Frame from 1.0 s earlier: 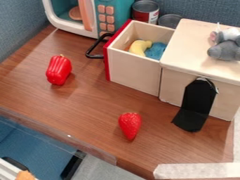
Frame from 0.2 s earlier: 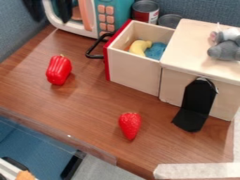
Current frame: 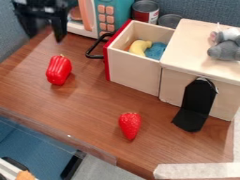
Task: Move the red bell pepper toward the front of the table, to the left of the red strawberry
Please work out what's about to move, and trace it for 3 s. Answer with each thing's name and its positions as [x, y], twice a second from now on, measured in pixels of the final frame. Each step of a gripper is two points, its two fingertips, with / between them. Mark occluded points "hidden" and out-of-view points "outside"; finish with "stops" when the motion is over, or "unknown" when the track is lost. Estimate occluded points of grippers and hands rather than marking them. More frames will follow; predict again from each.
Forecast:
red bell pepper: [59, 70] [59, 70] [61, 70] [61, 70] [61, 71] [64, 82] [68, 94]
black robot gripper: [32, 37]/[59, 41] [40, 65]/[65, 66] [46, 79]/[71, 81] [46, 81]/[69, 82] [47, 82]/[68, 84] [48, 90]/[70, 95] [49, 99]/[72, 106]

